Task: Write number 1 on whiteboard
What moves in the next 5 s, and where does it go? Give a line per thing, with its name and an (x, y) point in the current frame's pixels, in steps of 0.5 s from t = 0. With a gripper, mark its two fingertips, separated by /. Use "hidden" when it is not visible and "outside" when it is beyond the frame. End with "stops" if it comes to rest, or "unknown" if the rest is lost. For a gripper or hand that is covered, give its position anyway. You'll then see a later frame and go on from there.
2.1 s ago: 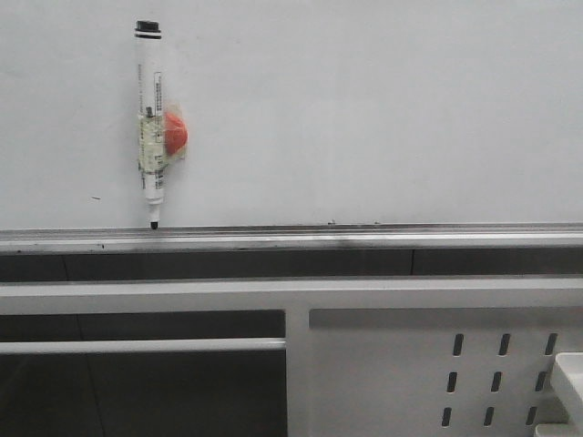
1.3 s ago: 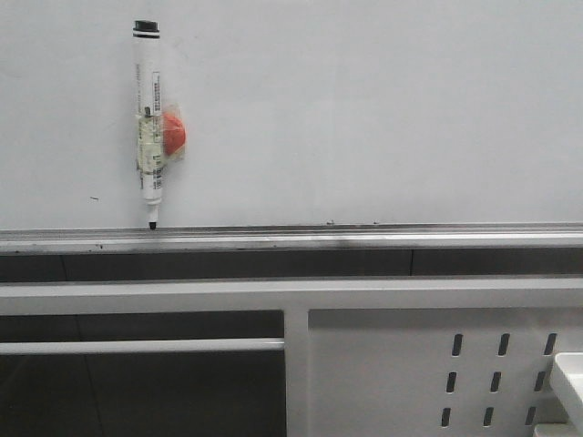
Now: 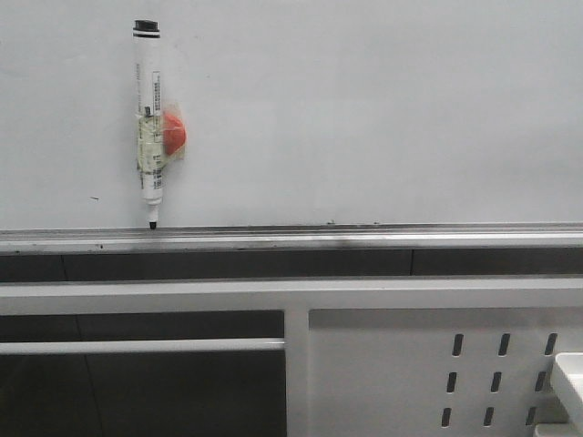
white marker with taped red magnet: (154, 124) (154, 124) (154, 124) (154, 124) (154, 124) (172, 127) (215, 137) (273, 148) (315, 149) (327, 131) (332, 112)
left gripper: outside outside (45, 133)/(5, 122) (140, 197)/(86, 184) (168, 208)/(114, 197) (200, 190)/(149, 181) (243, 216)/(198, 204) (264, 227)/(232, 195) (284, 227)/(258, 180) (295, 214)/(265, 157) (286, 200)/(250, 123)
right gripper: outside outside outside outside outside outside outside outside (398, 124)/(403, 79) (312, 158)/(318, 132) (319, 128)/(326, 103)

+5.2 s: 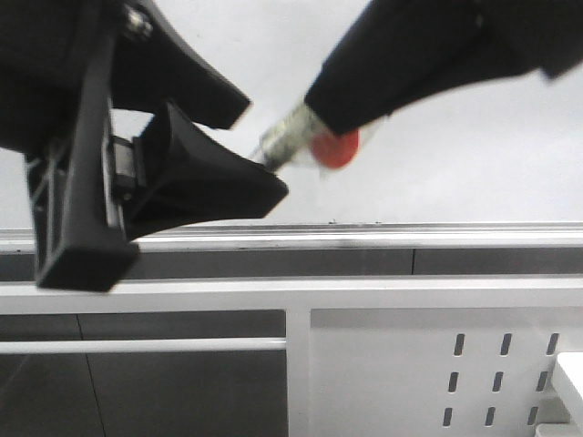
white marker with taped red magnet: (333, 104) hidden hidden (414, 148) (411, 153) (395, 125) (376, 104) (358, 104) (291, 76) (223, 48) (115, 70)
left gripper: (282, 195)/(244, 109) (114, 20)/(77, 0) outside outside (7, 11)/(0, 0) (159, 99)/(136, 54) (280, 170)/(249, 112) (312, 189)/(287, 150) (270, 156)/(240, 130) (227, 123)/(192, 110) (136, 137)/(103, 141)
right gripper: (322, 117)/(330, 91) outside outside (403, 153)/(400, 135) (403, 157)/(400, 135) (395, 122)/(392, 98) (376, 98)/(374, 74) (355, 101)/(353, 76) outside outside outside

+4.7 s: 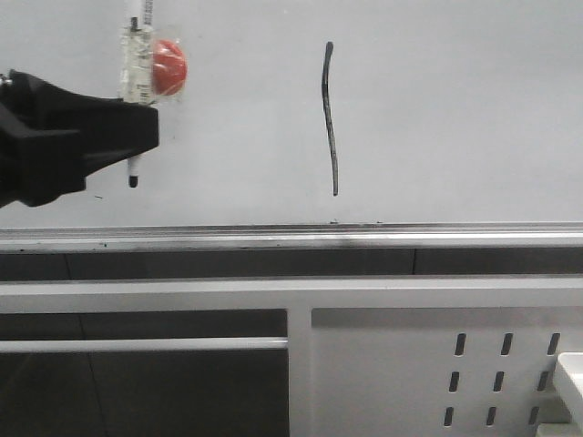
white marker with taped red magnet: (142, 58) (97, 77) (95, 120) (71, 122) (73, 121) (78, 126) (83, 132) stops
left gripper: (157, 127)/(121, 118) (123, 144)/(91, 157) (118, 184)/(96, 194) (95, 181)/(81, 195) (100, 178)/(84, 191) (109, 179)/(88, 190) (118, 179)/(93, 189) (91, 173)/(52, 200) outside (13, 149)/(0, 169) (37, 75)/(0, 89)

